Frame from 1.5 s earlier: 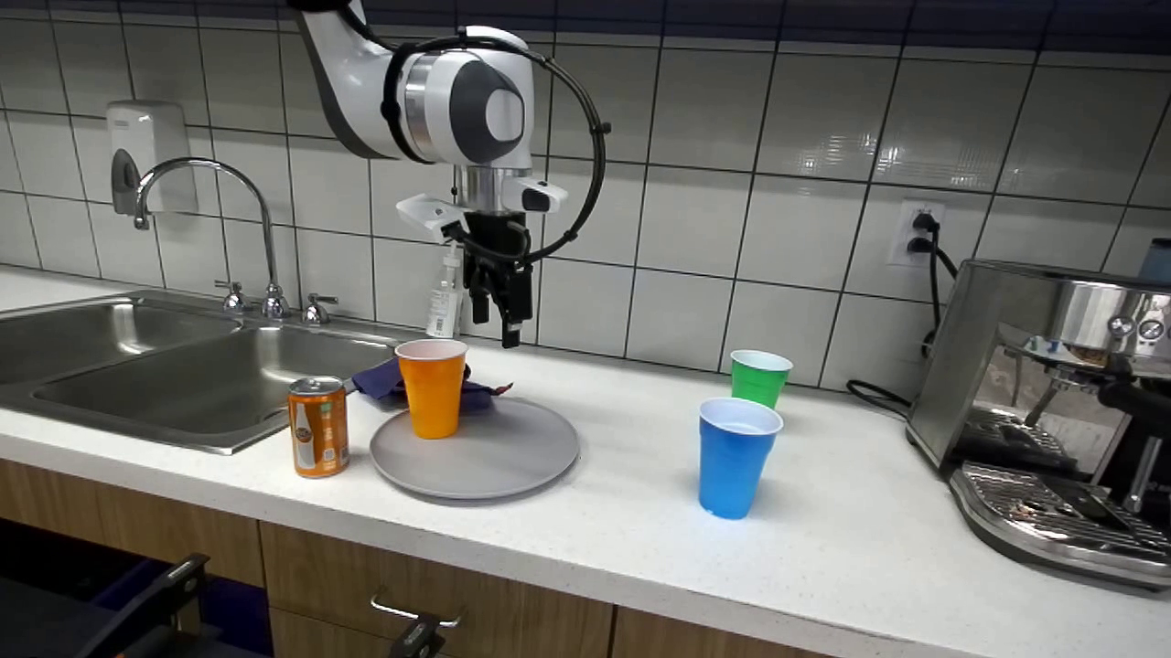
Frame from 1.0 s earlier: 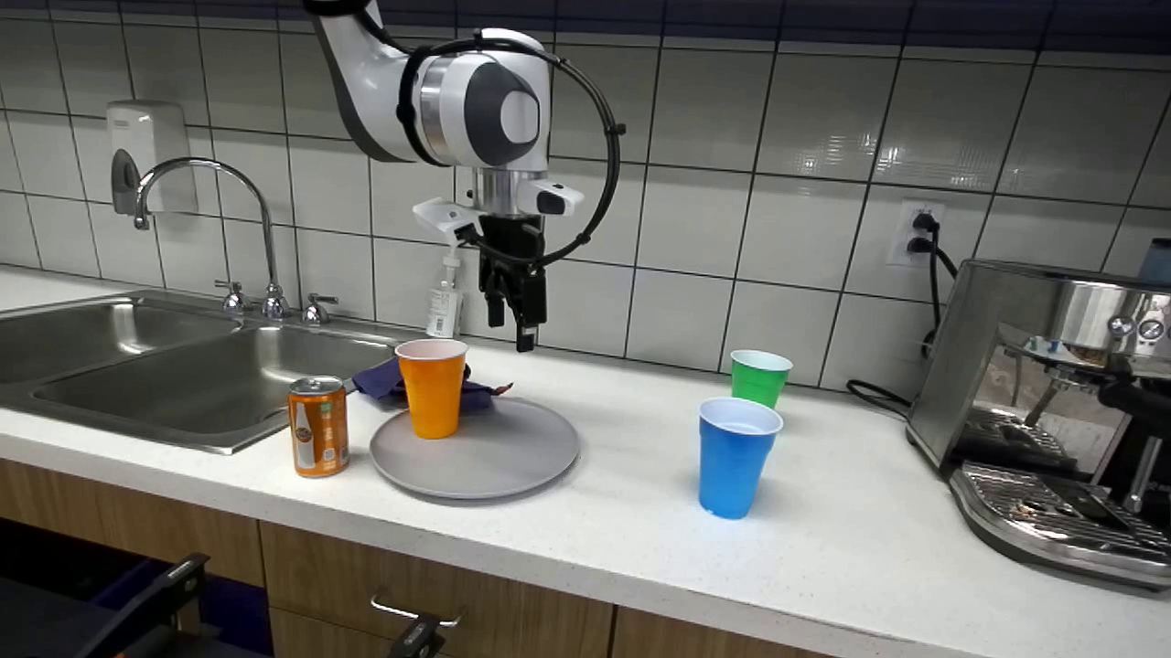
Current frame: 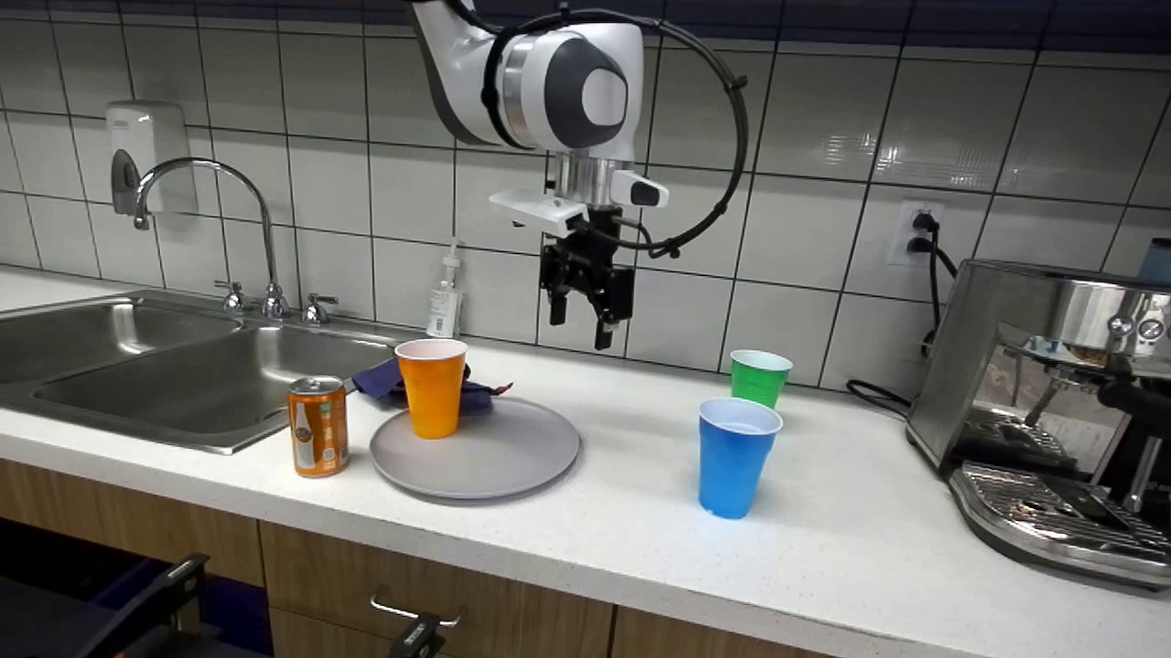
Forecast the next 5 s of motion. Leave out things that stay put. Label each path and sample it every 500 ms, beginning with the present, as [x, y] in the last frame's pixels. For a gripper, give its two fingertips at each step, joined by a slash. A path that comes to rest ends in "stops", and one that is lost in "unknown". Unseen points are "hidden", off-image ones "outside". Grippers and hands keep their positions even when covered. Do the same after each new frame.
gripper: [601, 348]/[557, 327] [654, 349]/[599, 328] [686, 363]/[626, 343] [708, 372]/[644, 351] [721, 384]/[656, 362] [721, 388]/[656, 365] [721, 388]/[656, 365] [720, 396]/[655, 373] [723, 412]/[657, 389] [718, 423]/[666, 405] [705, 424]/[693, 420]

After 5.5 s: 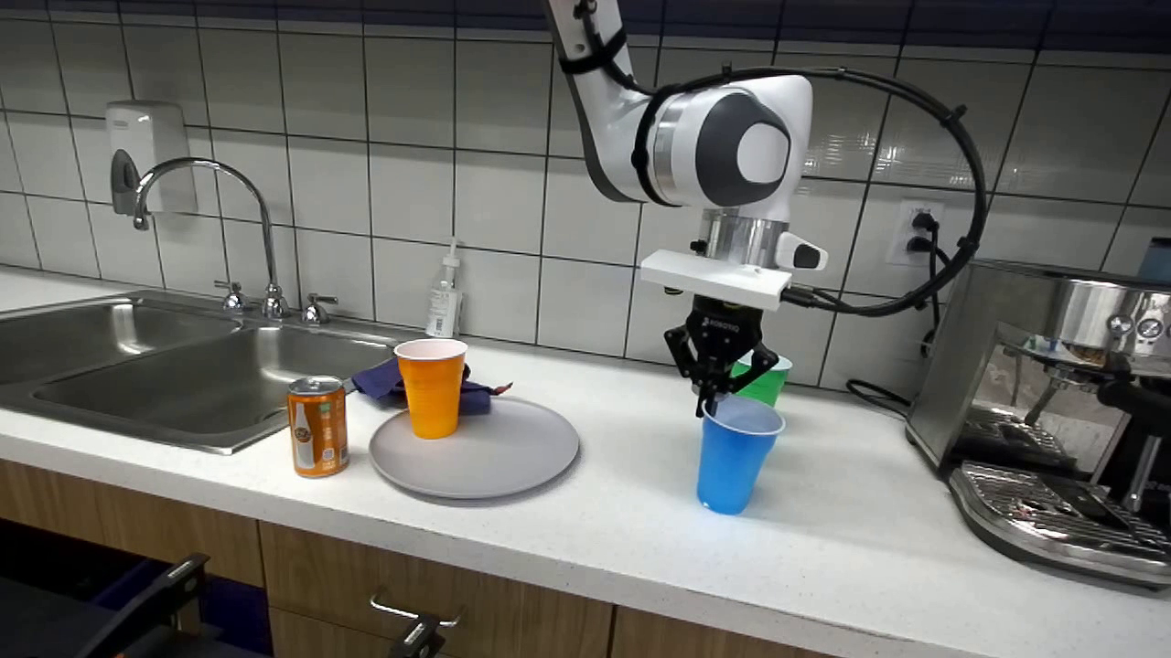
blue plastic cup: [737, 453] [715, 429] [690, 407] [645, 403] [595, 399] [556, 402] [532, 406] [518, 412] [518, 417] [518, 423] [514, 427]
gripper: [708, 420]/[704, 419] [697, 391]/[693, 390] [667, 377]/[663, 377] [621, 373]/[617, 373] [569, 373]/[565, 373] [533, 377]/[529, 377] [503, 383]/[499, 384] [490, 389]/[486, 390] [490, 395]/[487, 396] [489, 403]/[486, 404] [505, 398]/[470, 411]

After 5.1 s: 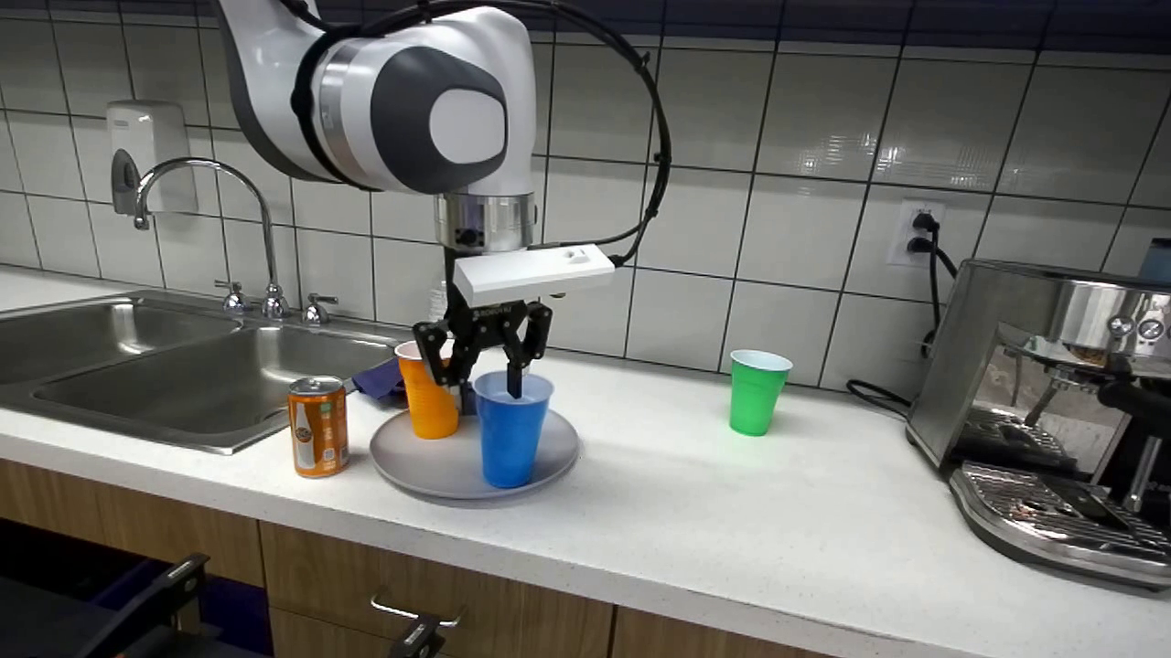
gripper: [510, 395]/[465, 411] [533, 365]/[463, 383] [571, 329]/[502, 341] [620, 320]/[552, 328] [663, 327]/[598, 332] [676, 332]/[611, 335] [676, 333]/[611, 336] [698, 335]/[635, 337] [726, 336]/[664, 338] [753, 337]/[692, 338] [765, 349]/[705, 348]

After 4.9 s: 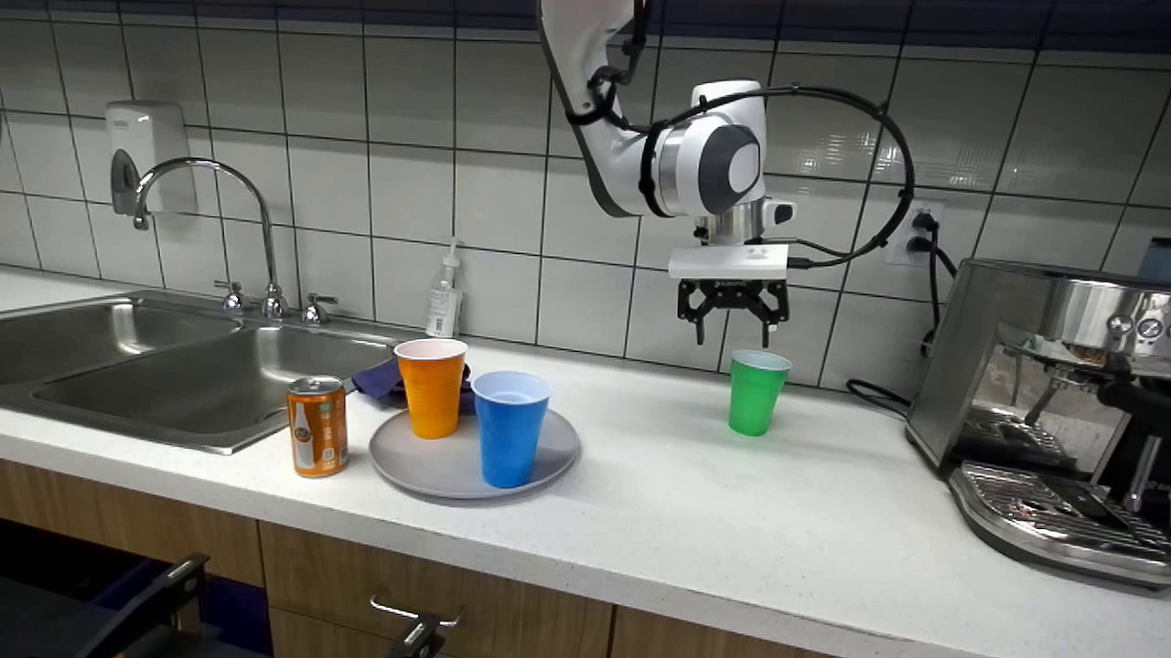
green plastic cup: [756, 391] [756, 391] [756, 391] [756, 391] [756, 391] [753, 385] [749, 374] [745, 364] [734, 362] [711, 362] [678, 363]
gripper: [763, 346]/[703, 345] [765, 353]/[707, 352] [764, 361]/[706, 359] [761, 368]/[705, 365] [749, 376]/[718, 374] [737, 374]/[734, 374] [740, 369]/[737, 369] [726, 349]/[723, 349] [713, 341]/[710, 341] [694, 345]/[691, 345] [669, 340]/[666, 340]

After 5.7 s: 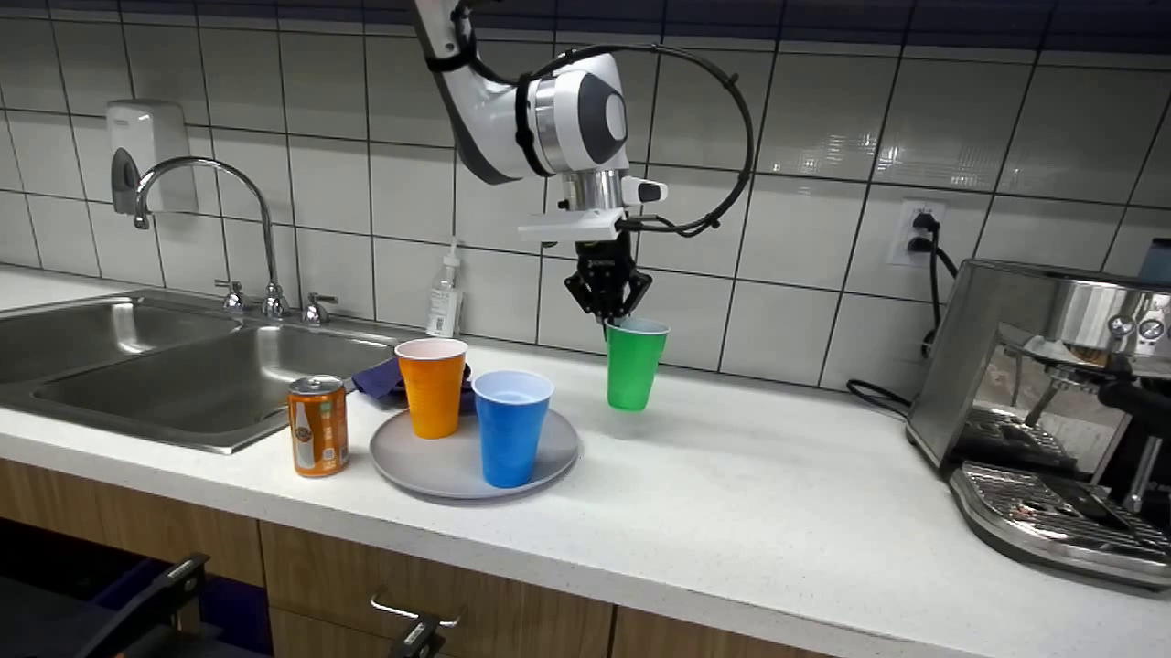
green plastic cup: [633, 364] [599, 366] [565, 367] [545, 378] [540, 380] [541, 386] [538, 387] [532, 389] stops
gripper: [614, 342]/[612, 341] [582, 341]/[579, 340] [552, 342]/[550, 342] [534, 350]/[533, 350] [531, 353]/[530, 352] [533, 360]/[531, 360] [531, 361]/[529, 360] [522, 363]/[520, 362] [520, 369]/[517, 369] [526, 369]/[505, 362] [534, 346]/[496, 336]

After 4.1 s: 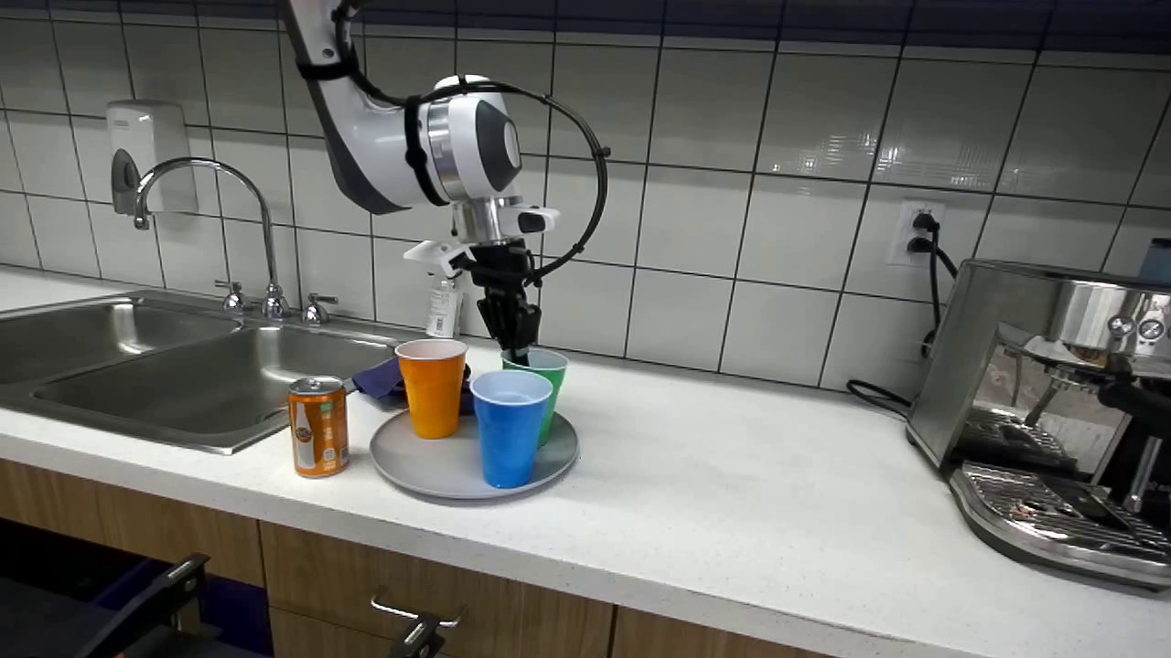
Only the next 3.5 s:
gripper: [521, 371]/[515, 368] [529, 365]/[502, 357] [534, 338]/[494, 329] [534, 320]/[487, 313] [563, 316]/[501, 310] [591, 310]/[519, 302] [603, 310]/[523, 302] [602, 311]/[522, 303]

